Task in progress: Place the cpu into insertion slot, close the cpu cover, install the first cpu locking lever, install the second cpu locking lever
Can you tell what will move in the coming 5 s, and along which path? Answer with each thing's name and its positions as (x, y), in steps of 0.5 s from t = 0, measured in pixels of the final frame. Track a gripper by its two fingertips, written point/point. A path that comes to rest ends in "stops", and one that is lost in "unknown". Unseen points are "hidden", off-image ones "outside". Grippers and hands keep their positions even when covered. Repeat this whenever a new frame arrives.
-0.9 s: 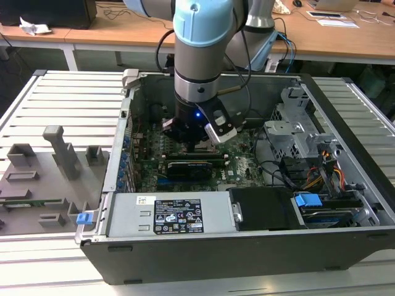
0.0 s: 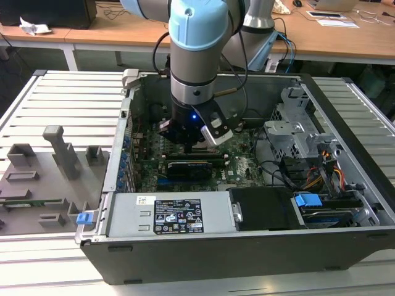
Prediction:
gripper: (189, 152)/(189, 152) (188, 152)/(188, 152) (187, 154)/(187, 154) (186, 154)/(186, 154) (185, 154)/(185, 154) (184, 155)/(184, 155) (184, 154)/(184, 154) (183, 154)/(183, 154) (182, 154)/(182, 154) (182, 154)/(181, 154) (182, 150)/(181, 150)

